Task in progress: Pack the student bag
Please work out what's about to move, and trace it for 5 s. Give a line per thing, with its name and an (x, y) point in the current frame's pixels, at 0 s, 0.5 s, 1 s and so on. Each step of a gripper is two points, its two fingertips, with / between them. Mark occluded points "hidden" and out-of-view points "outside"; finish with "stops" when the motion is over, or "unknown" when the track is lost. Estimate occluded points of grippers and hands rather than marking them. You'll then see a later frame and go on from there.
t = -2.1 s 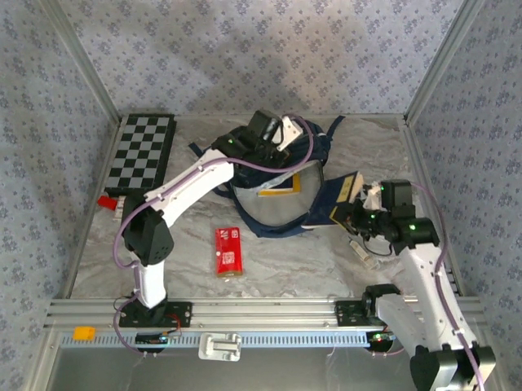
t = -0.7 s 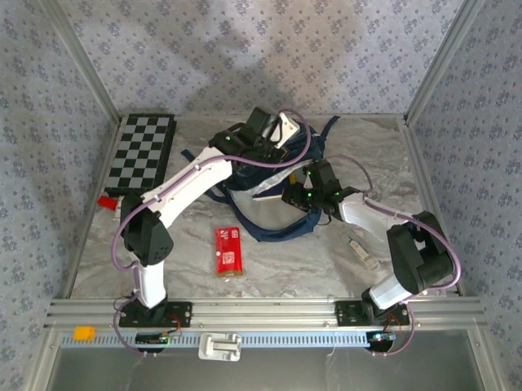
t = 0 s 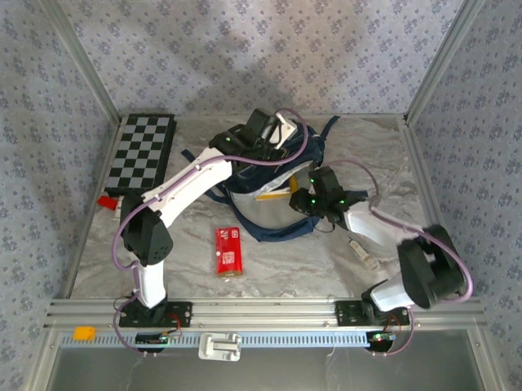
navy blue backpack: (271, 179) (272, 178) (272, 178) (272, 178) (270, 173) (268, 164) (270, 162) (272, 163) stops
robot's left gripper: (280, 152)/(280, 153) (275, 177)/(285, 180) (216, 178)/(231, 172) (212, 178)/(223, 169) (223, 171)/(223, 171) (236, 184)/(236, 184) (242, 189)/(242, 189) (249, 190)/(249, 190) stops
robot's right gripper: (292, 201)/(297, 203) (313, 223)/(322, 226) (293, 224)/(303, 228) (280, 226)/(289, 231) (284, 209)/(294, 214) (304, 162)/(318, 168) (286, 191)/(304, 193) (264, 207)/(274, 208) (265, 197)/(274, 198) (268, 199)/(275, 199) (276, 200)/(279, 200)

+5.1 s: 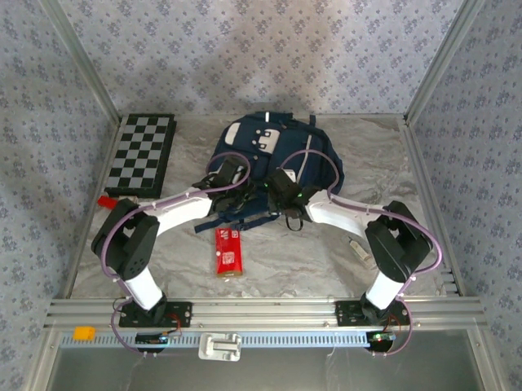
navy blue backpack: (275, 163) (273, 162) (272, 160) (273, 157) (280, 155) (280, 155) (279, 155) (273, 154) (268, 153) stops
robot's left gripper: (251, 188)/(251, 188) (248, 188)/(249, 187) (246, 186)/(247, 186) (232, 173)/(232, 172) (230, 169)/(238, 159) (261, 192)/(266, 182) (259, 189)/(259, 189) (244, 175)/(244, 175) (226, 162)/(226, 161) (226, 184)/(234, 171) (244, 192)/(248, 186)
robot's right gripper: (277, 202)/(280, 202) (273, 200)/(279, 200) (276, 199)/(277, 199) (291, 208)/(291, 208) (275, 207)/(276, 207) (274, 209)/(274, 209) (279, 209)/(279, 209) (286, 206)/(286, 206) (272, 197)/(272, 197) (265, 202)/(265, 202) (261, 206)/(261, 206)

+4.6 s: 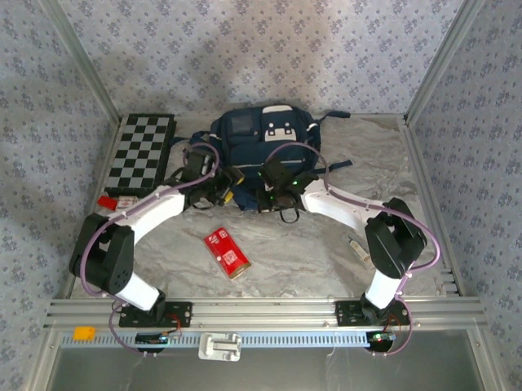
navy blue backpack: (266, 153) (265, 156) (264, 156) (261, 158) (260, 159) (260, 158) (259, 158) (257, 159) (255, 159) stops
robot's left gripper: (231, 192)/(240, 179) (245, 191)/(246, 189) (230, 185)/(230, 185) (219, 171)/(219, 171) (210, 189)/(218, 177) (237, 196)/(246, 182) (245, 195)/(245, 195) (236, 190)/(236, 190) (215, 186)/(215, 186) (207, 191)/(211, 186) (236, 188)/(243, 181)
robot's right gripper: (264, 203)/(264, 203) (262, 206)/(262, 206) (283, 207)/(283, 207) (273, 210)/(273, 210) (266, 212)/(266, 212) (265, 213)/(265, 213) (265, 213)/(265, 213) (274, 205)/(275, 205) (294, 195)/(294, 195) (288, 196)/(293, 196) (275, 170)/(287, 174)

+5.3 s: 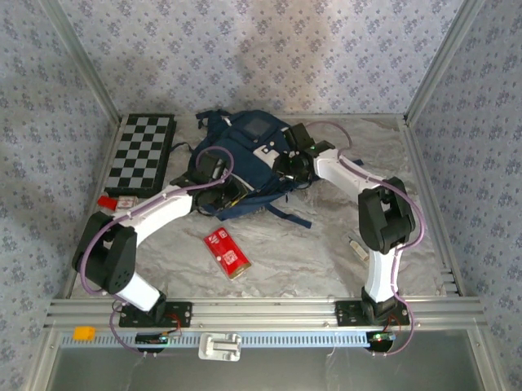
navy blue backpack: (251, 162) (251, 161) (252, 161) (260, 159) (269, 157) stops
robot's left gripper: (238, 198)/(244, 194) (237, 208)/(242, 204) (232, 218)/(237, 214) (235, 216)/(240, 213) (229, 196)/(234, 194) (233, 193)/(240, 190) (250, 191)/(256, 188) (249, 196)/(255, 193) stops
robot's right gripper: (278, 172)/(289, 176) (279, 166)/(289, 171) (283, 168)/(283, 168) (285, 159)/(285, 160) (290, 162)/(290, 162) (290, 160)/(295, 166) (281, 172)/(290, 178) (274, 172)/(284, 177) (273, 170)/(283, 174) (271, 171)/(281, 174) (274, 171)/(275, 171)

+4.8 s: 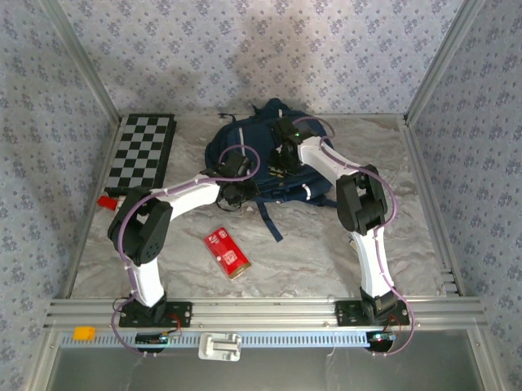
robot's left gripper: (247, 196)/(253, 193) (243, 197)/(250, 194) (243, 195)/(265, 188) (259, 194)/(286, 186) (253, 192)/(278, 182) (246, 189)/(263, 184) (251, 182)/(271, 183) (259, 180)/(276, 180) (262, 181)/(275, 181) (265, 183)/(276, 184) (281, 187)/(292, 189)
robot's right gripper: (274, 172)/(278, 173) (274, 164)/(274, 164) (273, 160)/(273, 160) (271, 159)/(272, 159) stops

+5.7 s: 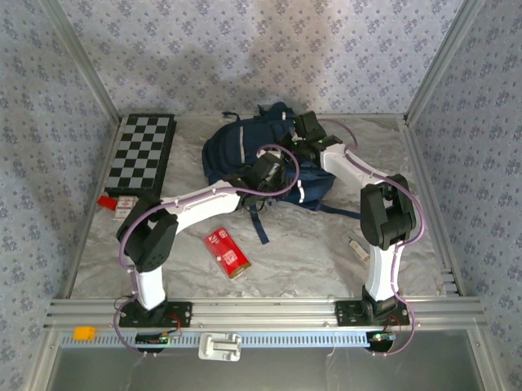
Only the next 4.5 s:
robot's left gripper: (272, 182)/(285, 183) (271, 181)/(279, 181) (274, 180)/(274, 180) (264, 182)/(264, 182) (258, 187)/(266, 188) (274, 184)/(286, 184) (278, 180)/(283, 180) (278, 181)/(279, 181) (262, 182)/(262, 182) (263, 184)/(268, 184)

